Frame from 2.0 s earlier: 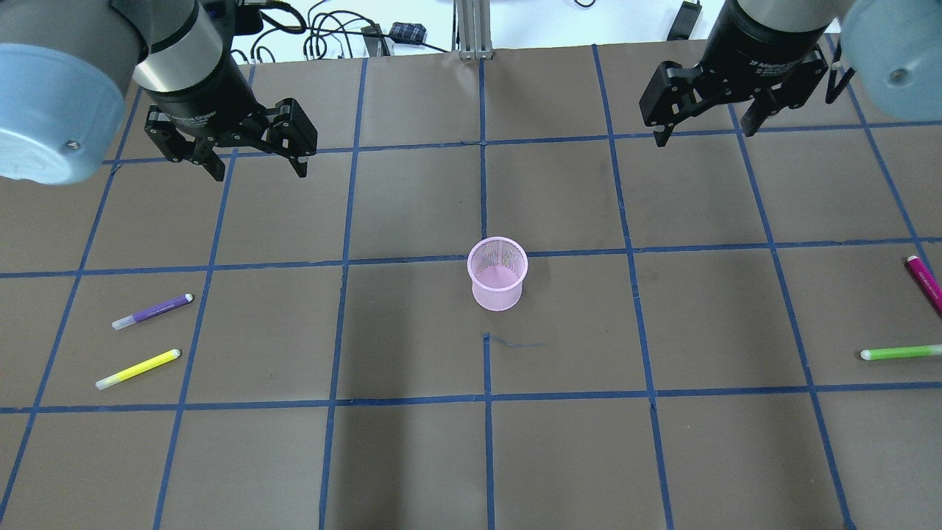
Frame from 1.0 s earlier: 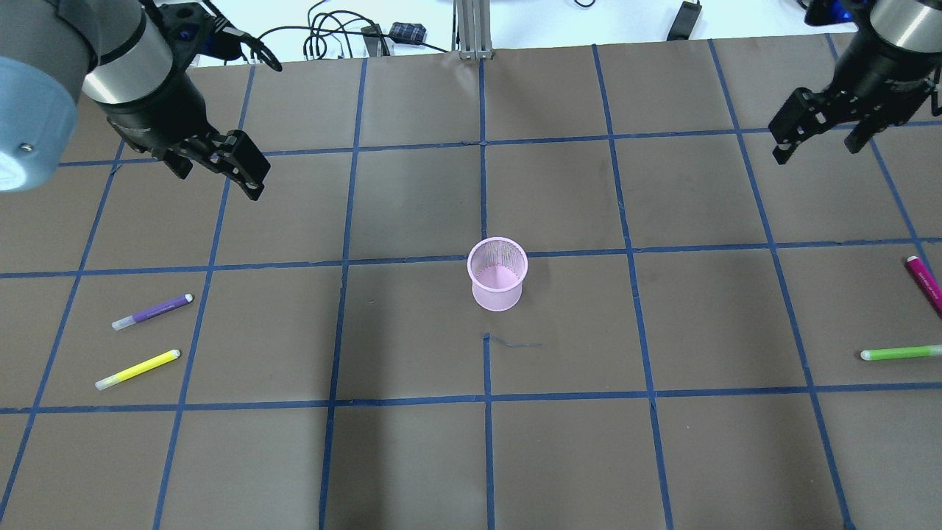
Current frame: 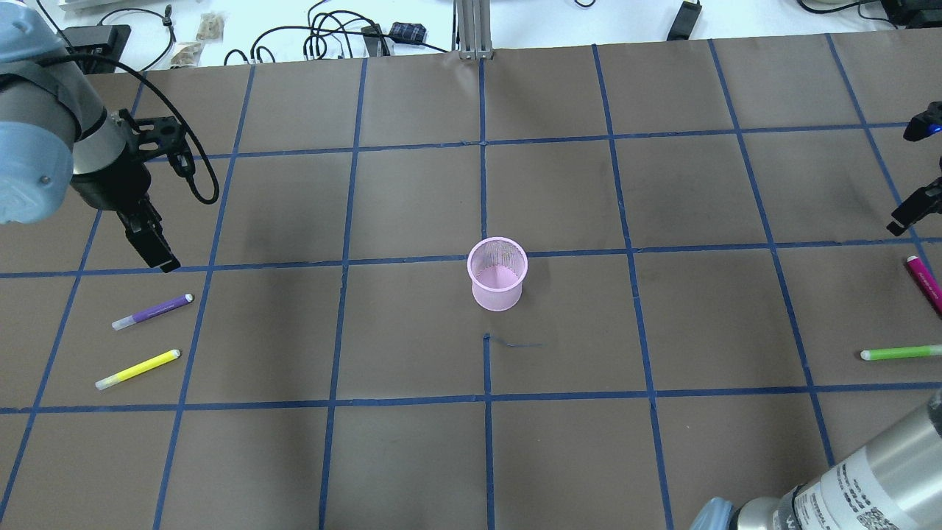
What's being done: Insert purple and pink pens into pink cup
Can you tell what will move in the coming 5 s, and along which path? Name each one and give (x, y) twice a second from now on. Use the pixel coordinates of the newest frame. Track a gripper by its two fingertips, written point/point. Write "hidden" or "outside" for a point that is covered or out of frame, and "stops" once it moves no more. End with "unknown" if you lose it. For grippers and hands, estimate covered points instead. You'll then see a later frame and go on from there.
purple pen: (152, 311) (152, 311) (152, 311) (152, 311) (152, 311) (152, 311) (152, 311) (152, 314) (148, 304) (147, 286) (185, 243)
pink pen: (930, 290) (930, 290) (930, 290) (930, 284) (921, 246) (796, 201) (652, 176) (522, 214) (496, 231) (495, 236) (502, 268)
robot's left gripper: (157, 226)/(174, 269) (166, 241)/(166, 288) (165, 254)/(157, 298) (167, 277)/(165, 315) (171, 284)/(170, 319) (173, 291)/(173, 320) (176, 297)/(176, 321) (176, 306)/(176, 314) (171, 298)/(171, 304) (172, 277)/(172, 284) (199, 227)/(201, 234)
robot's right gripper: (896, 229)/(937, 209) (900, 265)/(936, 248) (903, 280)/(933, 269) (920, 279)/(928, 276) (915, 232)/(924, 229) (812, 161)/(820, 157) (639, 156)/(649, 152) (515, 198)/(526, 196) (485, 217)/(496, 215) (487, 215)/(498, 213) (486, 192)/(537, 187)

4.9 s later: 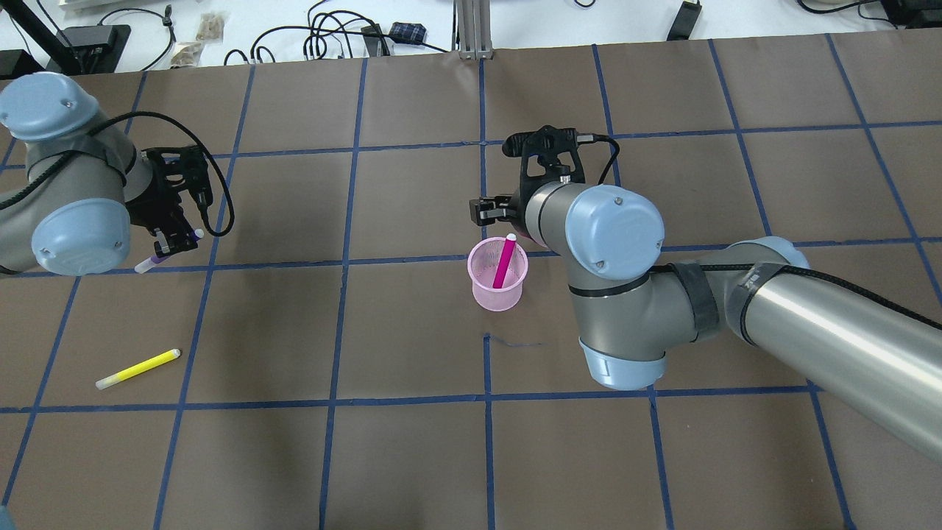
purple pen: (169, 252) (243, 211) (324, 189) (399, 177) (443, 195) (479, 215) (493, 249) (499, 280) (503, 280) (502, 269) (502, 266)
robot's left gripper: (191, 240)/(192, 246) (251, 192)/(254, 199) (343, 157)/(347, 162) (407, 146)/(411, 151) (458, 153)/(464, 157) (480, 190)/(485, 195) (494, 216)/(499, 220) (488, 213)/(509, 230) (460, 167)/(499, 187) (436, 129)/(483, 136) (362, 145)/(419, 151)
robot's right gripper: (486, 201)/(526, 196) (518, 149)/(578, 146) (593, 155)/(662, 149) (634, 179)/(714, 171) (654, 186)/(734, 179) stops

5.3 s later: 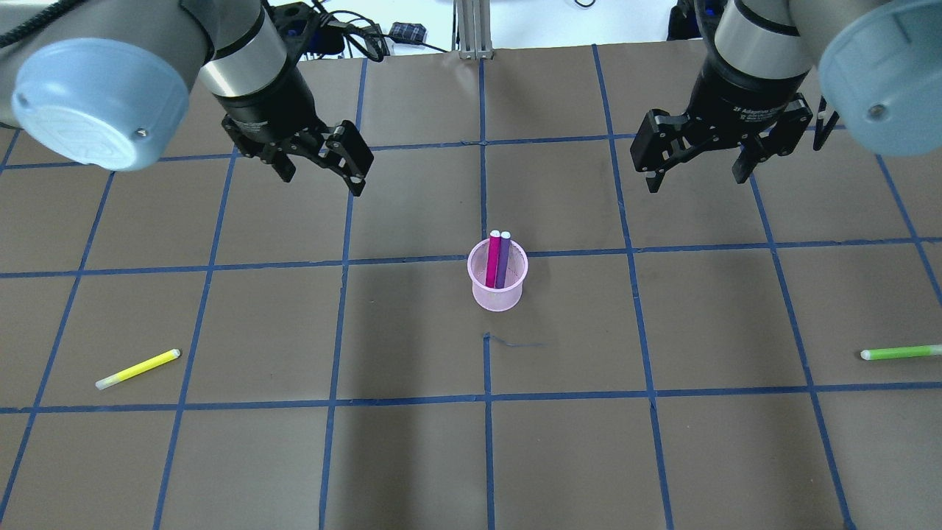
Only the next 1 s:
robot's left gripper: (297, 176)/(360, 187) (224, 185)/(294, 189) (218, 159)/(289, 159)
robot's right gripper: (654, 186)/(733, 178) (652, 179)/(732, 173) (678, 169)/(760, 167)

